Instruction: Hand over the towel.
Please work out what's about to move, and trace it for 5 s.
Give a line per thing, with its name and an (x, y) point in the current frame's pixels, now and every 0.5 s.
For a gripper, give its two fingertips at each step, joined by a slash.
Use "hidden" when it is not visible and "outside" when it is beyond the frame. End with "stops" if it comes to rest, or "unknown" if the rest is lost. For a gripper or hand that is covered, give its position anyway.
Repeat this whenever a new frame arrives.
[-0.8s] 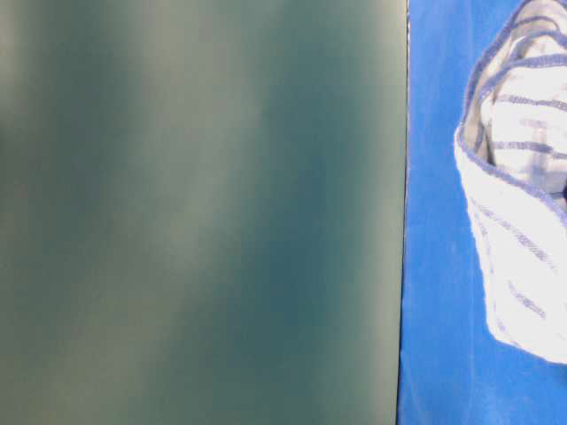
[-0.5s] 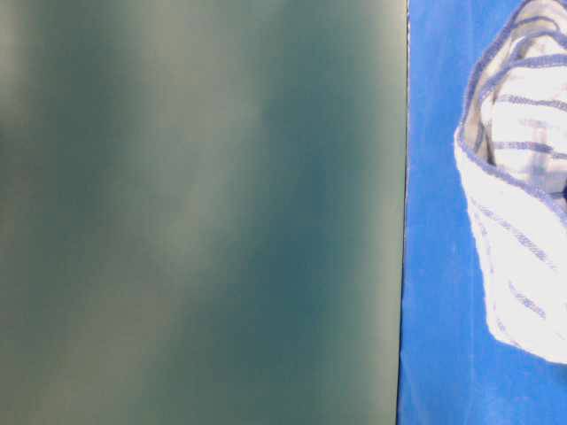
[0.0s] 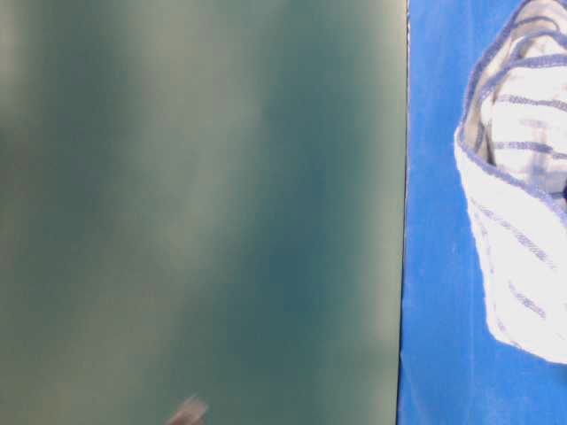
white towel with blue stripes: (523, 182) (525, 178) (524, 175) (482, 187) (371, 236) (270, 315) (247, 329) (247, 337) (252, 356) (257, 353) (313, 249)
left gripper: (204, 406)/(194, 398) (446, 325)/(437, 320) (557, 286)/(549, 281) (469, 290)/(463, 286) (230, 318)/(228, 314) (91, 369)/(87, 366) (61, 381)/(57, 378) (62, 380)/(58, 378) (62, 381)/(58, 378) (77, 375)/(70, 374) (75, 385)/(66, 389)
right gripper: outside outside outside outside outside outside outside (193, 209)/(171, 185) (228, 385)/(206, 349) (229, 374)/(221, 364) (204, 244)/(199, 238)

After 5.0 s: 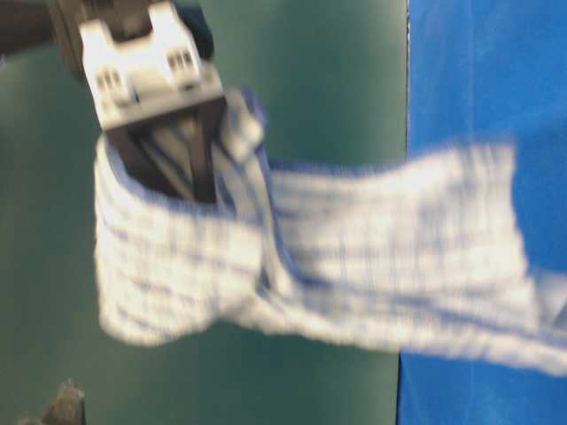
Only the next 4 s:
white towel with blue stripes: (315, 246) (305, 169) (364, 172) (471, 216) (497, 226) (507, 229) (516, 232) stops
left gripper: (74, 385)/(66, 390) (73, 411)/(66, 413) (72, 421)/(66, 422) outside outside outside outside outside outside
right gripper: (204, 241)/(198, 235) (189, 153)/(184, 147) (280, 180)/(275, 175) (481, 205)/(475, 201) (533, 204)/(527, 200) (405, 184)/(399, 183) (230, 148)/(224, 150) (193, 123)/(183, 125) (135, 42)/(112, 28)

